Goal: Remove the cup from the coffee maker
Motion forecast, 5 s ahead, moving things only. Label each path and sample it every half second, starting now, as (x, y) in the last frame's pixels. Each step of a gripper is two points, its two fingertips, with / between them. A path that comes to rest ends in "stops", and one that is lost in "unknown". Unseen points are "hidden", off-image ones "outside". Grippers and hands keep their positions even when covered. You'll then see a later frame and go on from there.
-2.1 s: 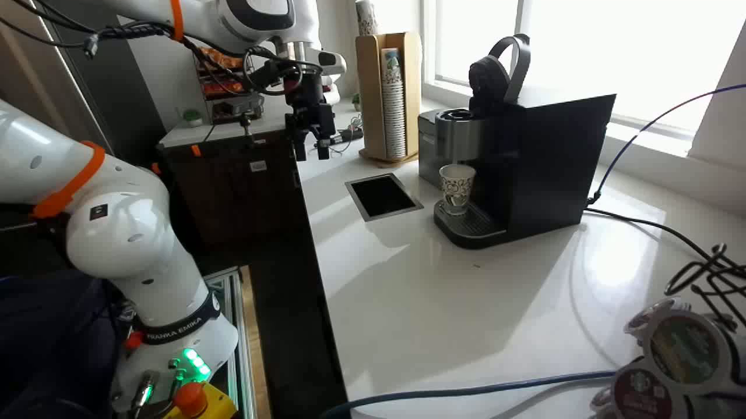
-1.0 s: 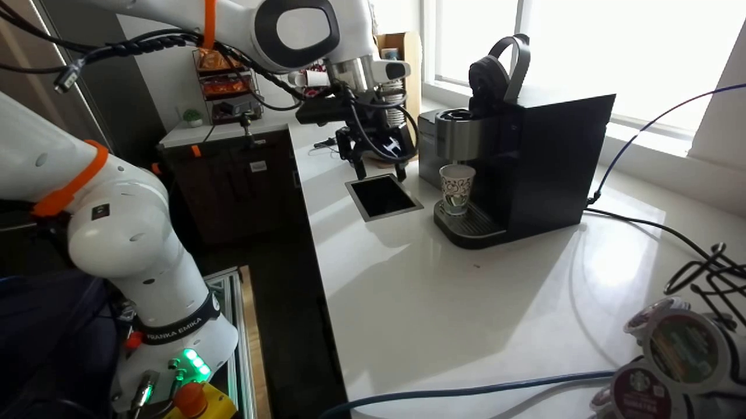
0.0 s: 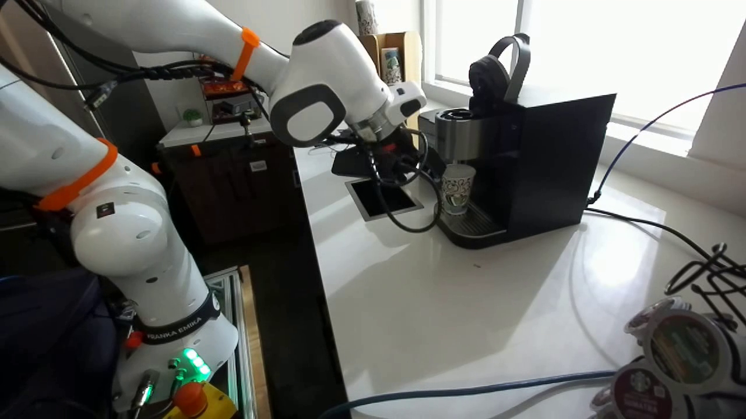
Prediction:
gripper: (438, 186)/(404, 183) (438, 188)/(406, 182) (443, 203)/(409, 196) (451, 200)/(414, 195) (443, 190)/(408, 187) (448, 208)/(414, 202) (467, 216)/(431, 210) (470, 205)/(435, 202) (462, 206)/(429, 200) (466, 209)/(433, 202) (467, 203)/(435, 196)

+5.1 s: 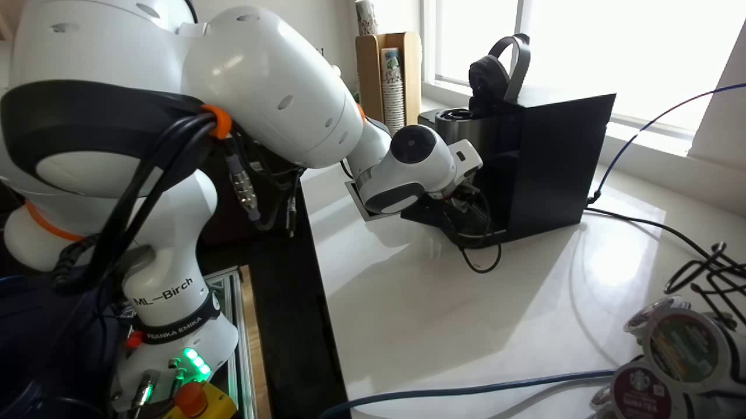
gripper: (469, 202)/(436, 195) (469, 200)/(437, 193) (468, 199)/(448, 194) (472, 200)/(441, 193) (461, 201)/(429, 192) (452, 222)/(419, 208) (419, 233)/(382, 226) (403, 226)/(361, 224) (404, 199)/(363, 209) (408, 189)/(371, 209) (421, 166)/(392, 195)

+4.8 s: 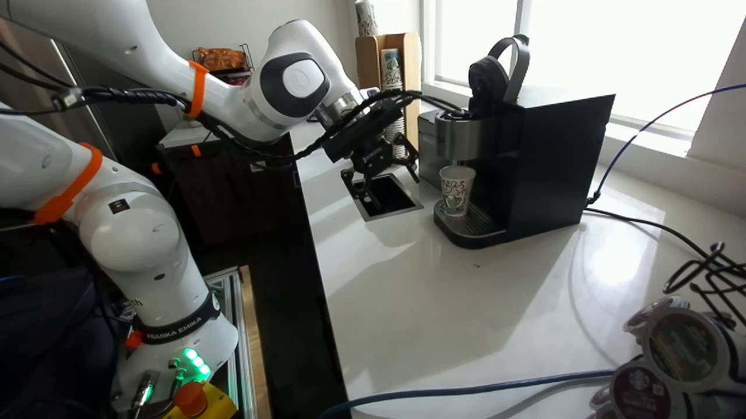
gripper: (416, 181)/(382, 206) (424, 158)/(398, 188) (426, 163)/(403, 192) (438, 165)/(416, 192) (445, 173)/(426, 196) (443, 178)/(427, 197) (442, 178)/(437, 186) (441, 176)/(427, 196) (441, 167)/(425, 196) (442, 162)/(427, 194) (413, 184)/(395, 212)

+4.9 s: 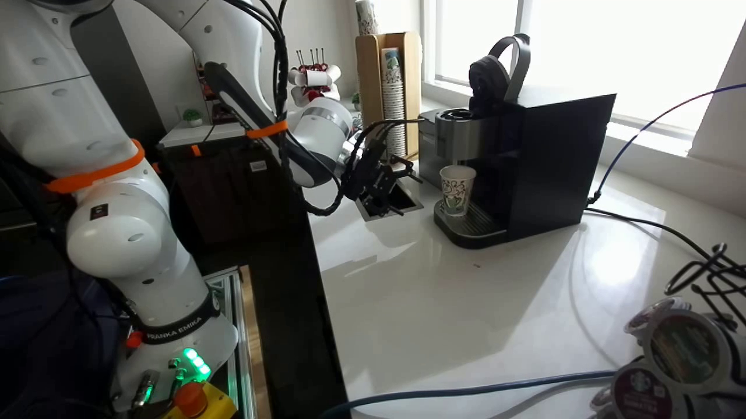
gripper: (420, 182)/(403, 212) (401, 183)/(379, 208) (402, 205)/(380, 232) (394, 182)/(374, 209) (388, 182)/(369, 205) (392, 182)/(374, 197) (399, 181)/(379, 193) (408, 177)/(392, 183) (413, 190)/(399, 202) (422, 194)/(409, 209) (435, 188)/(423, 203)

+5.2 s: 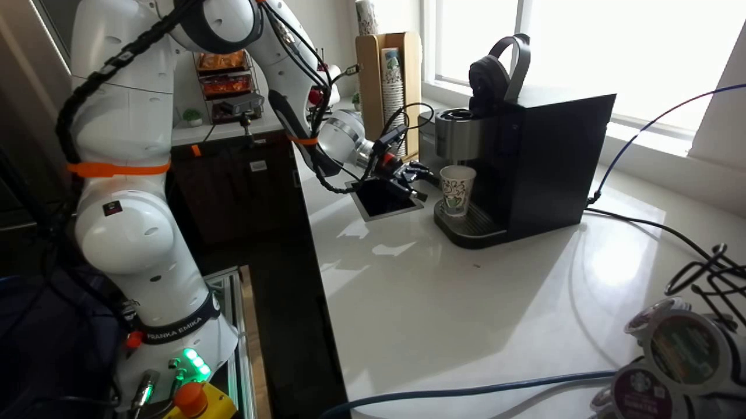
gripper: (439, 182)/(427, 197) (441, 184)/(432, 198) (449, 188)/(439, 203) (456, 193)/(445, 208) (459, 194)/(448, 209) (462, 193)/(457, 204) (458, 191)/(454, 199) (447, 189)/(443, 200) (451, 193)/(447, 203) stops

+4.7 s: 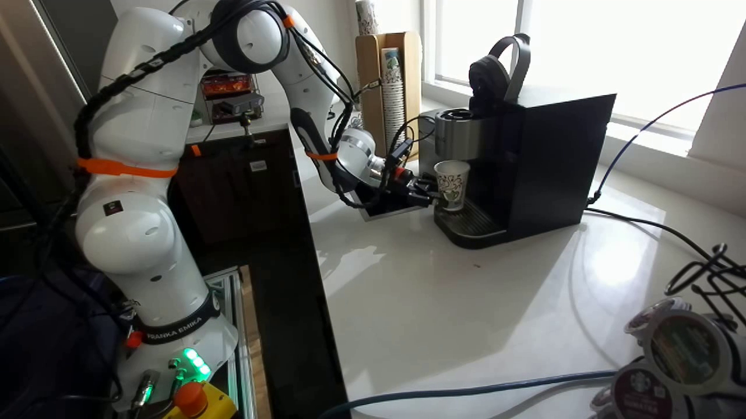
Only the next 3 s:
gripper: (452, 193)/(448, 202) (453, 192)/(449, 202) (452, 191)/(446, 203) (450, 189)/(443, 204) (430, 191)/(423, 204) (392, 163)/(387, 178) (380, 128)/(370, 149)

